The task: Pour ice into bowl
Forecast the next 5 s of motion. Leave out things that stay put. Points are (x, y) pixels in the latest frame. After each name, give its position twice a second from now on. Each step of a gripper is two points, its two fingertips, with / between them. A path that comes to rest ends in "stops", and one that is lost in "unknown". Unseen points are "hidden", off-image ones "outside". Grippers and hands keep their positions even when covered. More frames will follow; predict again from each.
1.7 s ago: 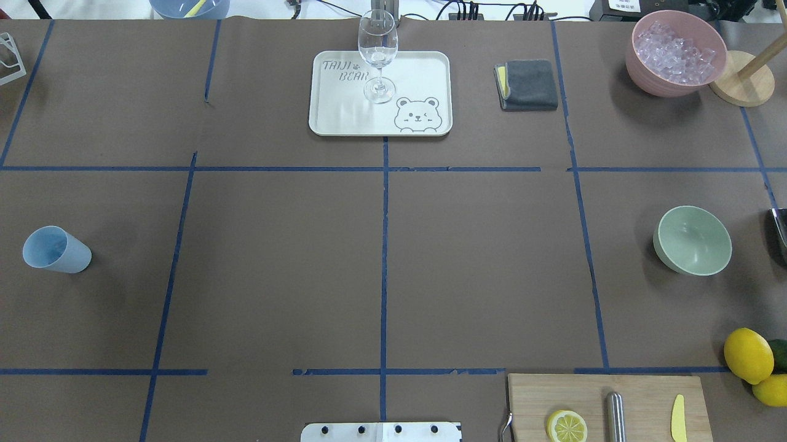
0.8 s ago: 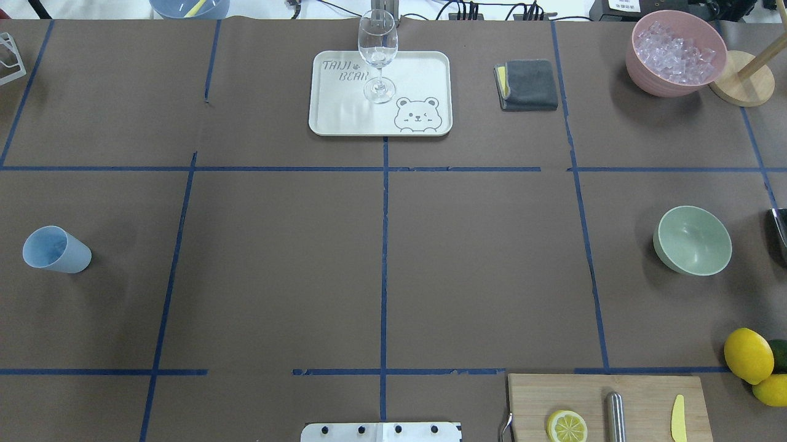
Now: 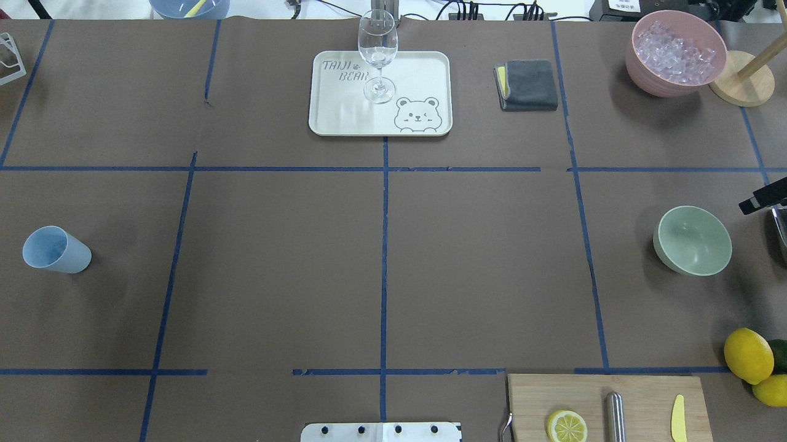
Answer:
green bowl: (692, 241) (692, 241) (691, 241) (677, 233) (589, 204) (489, 197) (419, 217) (349, 237) (325, 245) stops
robot's left gripper: outside outside outside outside outside outside outside outside outside outside outside/(17, 173)
robot's right gripper: (745, 209)/(780, 201) (710, 225)/(746, 219) (699, 241)/(729, 236) (707, 237)/(708, 237) (628, 199)/(630, 200) (469, 222)/(470, 223) (367, 252)/(369, 253) (355, 262)/(358, 264) (339, 243)/(372, 263) (388, 204)/(429, 235) (429, 179)/(468, 212)

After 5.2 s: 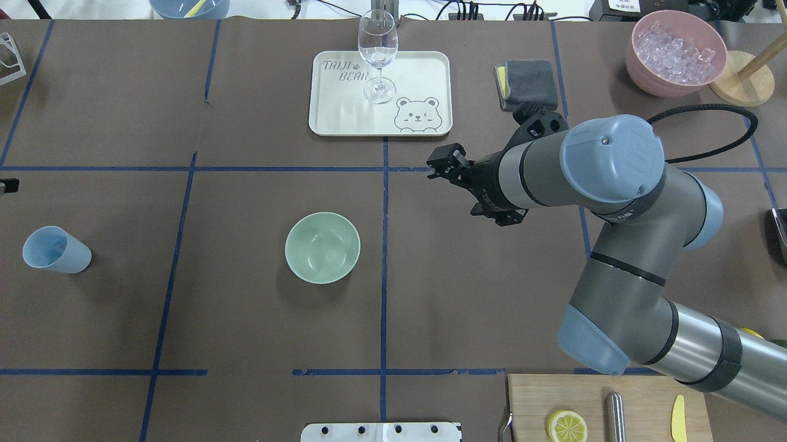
robot's left gripper: outside/(17, 186) outside/(20, 222) outside/(34, 245) outside/(46, 265) (19, 269)/(66, 276) (36, 265)/(82, 271) (20, 252)/(69, 255) (30, 244)/(79, 247) (34, 241)/(83, 244) (45, 237)/(92, 239) (44, 232)/(88, 233)
robot's right gripper: (436, 174)/(475, 207) (446, 171)/(486, 204) (445, 171)/(485, 204) (445, 170)/(485, 203) (446, 170)/(486, 204) (448, 170)/(488, 203) (449, 169)/(489, 201) (450, 169)/(491, 201) (453, 167)/(494, 198) stops

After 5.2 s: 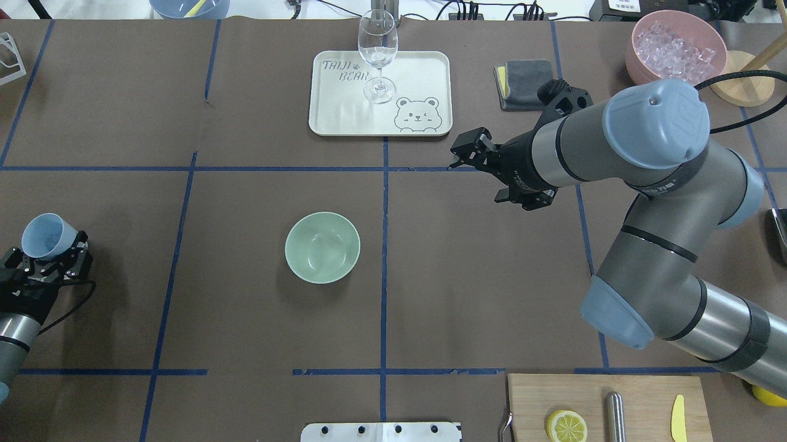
light blue cup: (53, 238) (89, 224) (138, 210) (198, 195) (235, 184) (258, 187) (277, 203) (280, 206) (277, 212) (285, 228) (283, 228)
clear ice cubes: hidden (107, 222) (141, 212) (198, 197) (233, 187) (245, 183) hidden hidden hidden hidden (327, 252)
robot's left gripper: (51, 230)/(87, 232) (73, 214)/(109, 223) (141, 193)/(175, 210) (205, 173)/(238, 195) (217, 161)/(250, 183) (251, 160)/(278, 186) (271, 173)/(286, 201) (280, 174)/(284, 201) (286, 184)/(281, 208) (300, 204)/(286, 223) (299, 205)/(279, 221)
robot's right gripper: (456, 164)/(497, 195) (455, 162)/(496, 194) (474, 155)/(515, 188) (510, 151)/(551, 184) (522, 148)/(563, 180) (524, 147)/(565, 179) (524, 147)/(565, 179) (526, 145)/(567, 178) (535, 145)/(575, 178) (548, 147)/(588, 180) (553, 147)/(592, 180)

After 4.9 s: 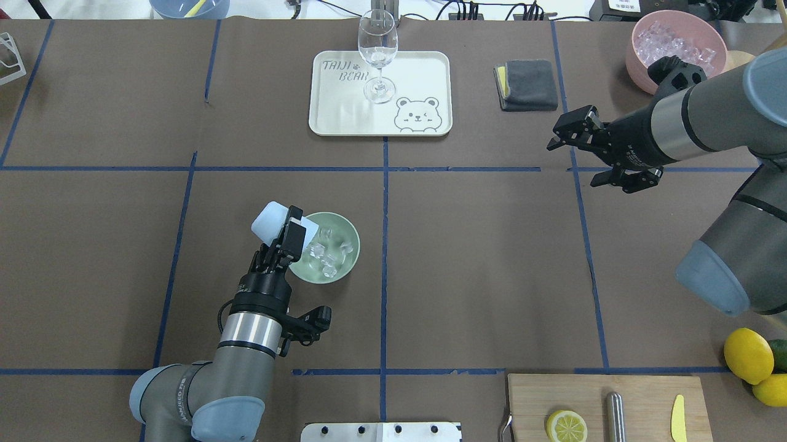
light blue cup: (284, 228) (277, 222) (260, 211) (234, 210) (189, 197) (155, 168) (141, 155) (156, 154) (173, 155) (203, 157) (209, 161)
robot's left gripper: (299, 205)/(280, 221) (294, 198)/(275, 214) (271, 183)/(260, 202) (234, 188)/(226, 205) (191, 164)/(195, 184) (146, 128)/(165, 150) (126, 117)/(156, 141) (139, 117)/(179, 141) (170, 123)/(216, 146) (201, 127)/(242, 152) (207, 129)/(240, 157)

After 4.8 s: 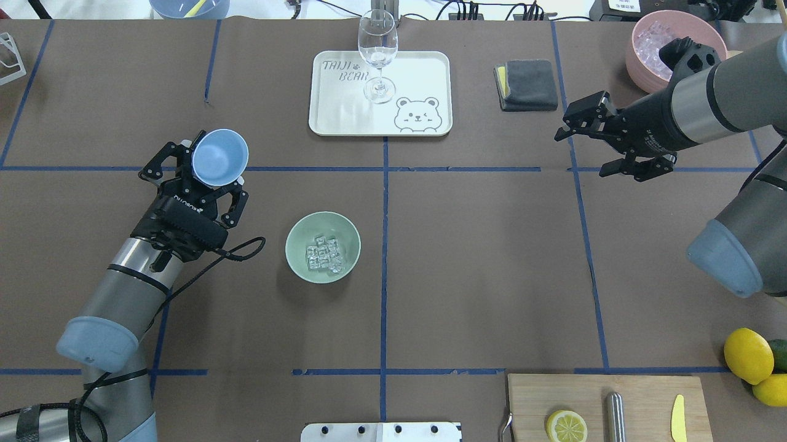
light blue cup: (219, 160) (196, 163) (169, 171) (120, 182) (77, 188) (74, 207) (70, 221) (68, 230) (68, 239) stops
robot's left gripper: (208, 129)/(244, 156) (194, 133)/(226, 160) (161, 156)/(193, 178) (117, 184)/(151, 198) (63, 174)/(101, 183) (74, 201)/(109, 206) (68, 215)/(103, 219) (69, 228)/(103, 230) (69, 232)/(104, 234) (69, 234)/(103, 237) (62, 247)/(106, 255)

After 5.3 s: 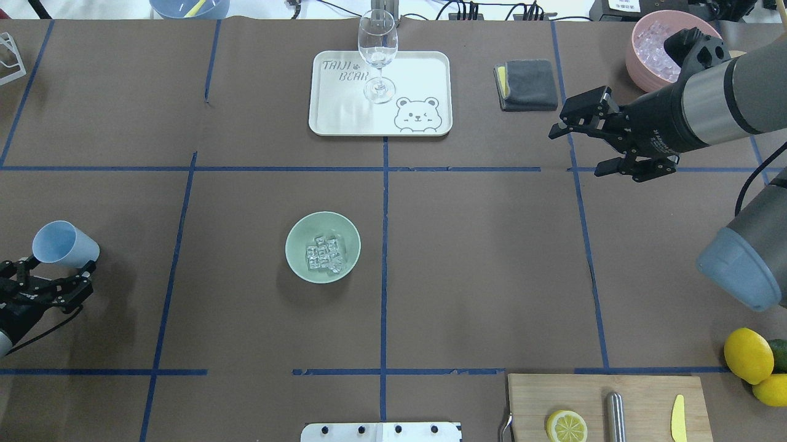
green bowl: (322, 247) (322, 247) (322, 247) (322, 247) (322, 247) (322, 247) (322, 247) (324, 247) (341, 244) (428, 226) (505, 221)
clear ice cubes: (325, 254) (325, 254) (325, 254) (325, 254) (325, 254) (325, 254) (325, 254) (325, 254) (334, 250) (419, 234) (493, 231)
robot's left gripper: (50, 251)/(96, 263) (26, 271)/(70, 292) outside/(41, 294) outside/(15, 263) outside/(29, 207) outside/(30, 148) outside/(23, 145) outside/(13, 153) stops
robot's right gripper: (553, 135)/(595, 169) (549, 137)/(591, 171) (513, 156)/(556, 188) (468, 181)/(515, 210) (411, 212)/(458, 234) (363, 233)/(409, 250) (336, 239)/(380, 254) (343, 252)/(368, 260) (372, 255)/(374, 256) (477, 235)/(479, 235) (640, 225)/(642, 225)

